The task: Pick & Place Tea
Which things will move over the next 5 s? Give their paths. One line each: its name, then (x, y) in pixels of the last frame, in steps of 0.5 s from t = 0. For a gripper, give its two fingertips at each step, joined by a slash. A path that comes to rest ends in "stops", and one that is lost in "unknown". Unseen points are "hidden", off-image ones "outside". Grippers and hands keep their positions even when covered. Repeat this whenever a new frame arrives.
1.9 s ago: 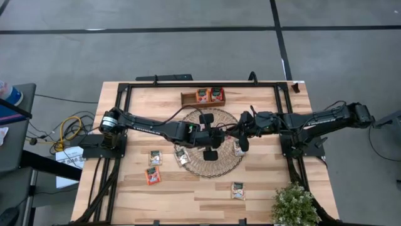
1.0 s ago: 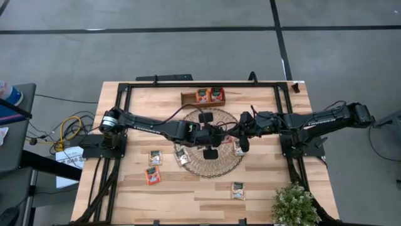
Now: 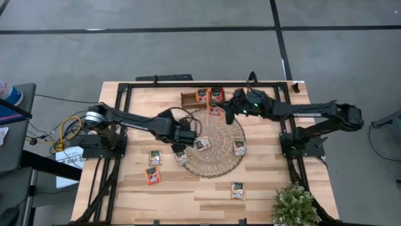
orange tea packet: (214, 110) (207, 102) (200, 95) stops
robot's left gripper: (173, 125)/(176, 132) (163, 124)/(167, 131) (157, 117)/(161, 123) (157, 116)/(161, 122) (157, 117)/(161, 123) (157, 117)/(161, 123) (157, 117)/(161, 123) (157, 117)/(161, 123) (157, 117)/(161, 123) (159, 123)/(162, 128) (160, 132)/(163, 136)
robot's right gripper: (217, 104)/(217, 104) (198, 87)/(198, 87) (200, 87)/(200, 87) (201, 90)/(201, 90) (201, 90)/(201, 90) (200, 90)/(200, 90) (200, 92)/(201, 91) (200, 92)/(202, 90) (200, 92)/(201, 90) (210, 98)/(211, 96) (229, 111)/(230, 109)

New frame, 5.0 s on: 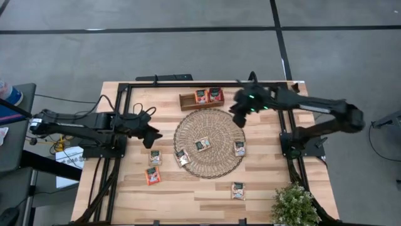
orange tea packet: (153, 176) (153, 176) (153, 176) (153, 176) (153, 176) (153, 176) (153, 172) (157, 163) (170, 150) (182, 139) (193, 136)
robot's left gripper: (160, 132)/(163, 136) (150, 161)/(154, 165) (145, 168)/(149, 172) (146, 166)/(149, 172) (145, 166)/(148, 172) (141, 164)/(145, 170) (142, 164)/(144, 167) (141, 164)/(141, 164) (153, 157)/(153, 157) (180, 135)/(180, 135) (191, 132)/(191, 132)
robot's right gripper: (229, 111)/(230, 109) (242, 121)/(242, 119) (250, 123)/(250, 121) (251, 122)/(251, 121) (251, 121)/(251, 120) (251, 120)/(252, 119) (251, 120)/(252, 119) (251, 120)/(252, 119) (251, 120)/(251, 118) (237, 125)/(237, 122) (214, 125)/(214, 118)

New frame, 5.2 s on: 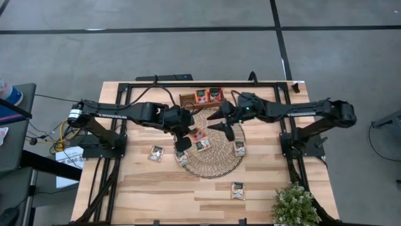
orange tea packet: (197, 135) (195, 132) (197, 130) (200, 127) (203, 125) (203, 124) (200, 114) (197, 101) (200, 97) stops
robot's left gripper: (190, 131)/(190, 131) (190, 129)/(190, 129) (192, 127)/(192, 127) (195, 126)/(195, 126) (197, 123)/(197, 123) (197, 122)/(197, 122) (193, 118)/(193, 118) (175, 116)/(175, 118) (174, 124)/(175, 125) (170, 122)/(171, 123) (170, 124)/(171, 126)
robot's right gripper: (208, 128)/(207, 120) (200, 131)/(198, 124) (200, 129)/(199, 122) (200, 125)/(199, 118) (200, 124)/(199, 119) (200, 121)/(200, 121) (201, 109)/(201, 109) (195, 93)/(195, 93) (200, 88)/(200, 88) (198, 86)/(198, 86) (195, 86)/(195, 86)

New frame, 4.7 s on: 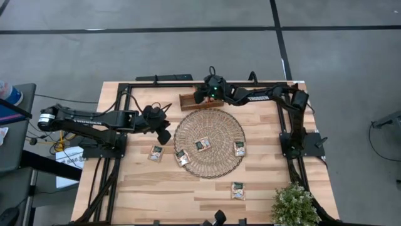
robot's right gripper: (197, 87)/(197, 87) (196, 87)/(196, 87) (197, 88)/(197, 88) (197, 87)/(197, 87) (197, 86)/(198, 85) (199, 83)/(201, 81) (201, 94)/(201, 93) (196, 93)/(196, 93) (200, 95)/(200, 95) stops

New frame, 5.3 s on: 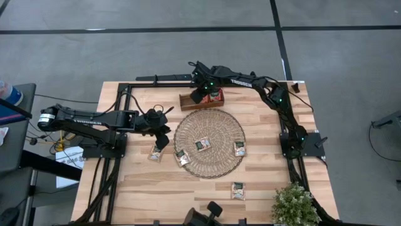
robot's left gripper: (171, 129)/(171, 130) (171, 129)/(172, 130) (171, 129)/(172, 130) (172, 128)/(173, 130) (173, 128)/(174, 130) (174, 122)/(175, 123) (185, 119)/(186, 120) (188, 114)/(189, 115) (185, 111)/(186, 112) stops
robot's right gripper: (199, 95)/(199, 95) (200, 95)/(200, 95) (201, 95)/(201, 95) (203, 99)/(203, 99) (202, 101)/(202, 101) (225, 93)/(225, 93) (249, 76)/(249, 76) (266, 73)/(266, 73) (267, 74)/(267, 74) (264, 80)/(264, 80) (271, 91)/(271, 91)

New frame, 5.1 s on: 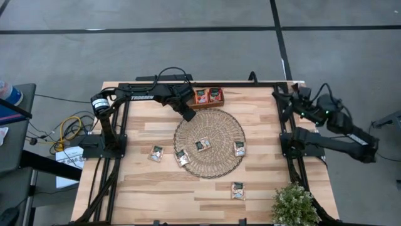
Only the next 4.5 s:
robot's left gripper: (184, 109)/(185, 110) (185, 112)/(186, 113) (182, 111)/(183, 112) (180, 106)/(182, 107) (179, 115)/(180, 116) (162, 123)/(163, 125) (154, 136)/(155, 137) (158, 141)/(159, 144) (159, 143)/(158, 149) (160, 146)/(159, 152)

